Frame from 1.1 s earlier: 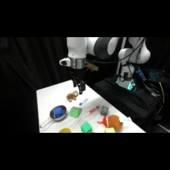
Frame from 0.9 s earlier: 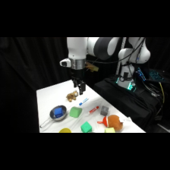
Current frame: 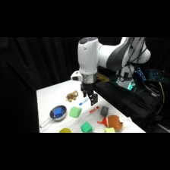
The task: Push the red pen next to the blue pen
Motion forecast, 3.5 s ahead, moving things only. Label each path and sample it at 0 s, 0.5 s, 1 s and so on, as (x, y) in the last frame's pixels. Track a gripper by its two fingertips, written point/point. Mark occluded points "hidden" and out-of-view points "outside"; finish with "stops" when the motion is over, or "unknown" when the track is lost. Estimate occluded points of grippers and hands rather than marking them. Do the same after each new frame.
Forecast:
red pen: (93, 110) (93, 110) (93, 110) (92, 109) (90, 107) (86, 102) (84, 101) (84, 101)
black robot gripper: (85, 97)/(92, 105) (91, 106)/(98, 115) (95, 112)/(103, 122) (95, 113)/(102, 122) (92, 109)/(98, 117) (87, 102)/(92, 109) (83, 96)/(87, 102) (79, 86)/(83, 91)

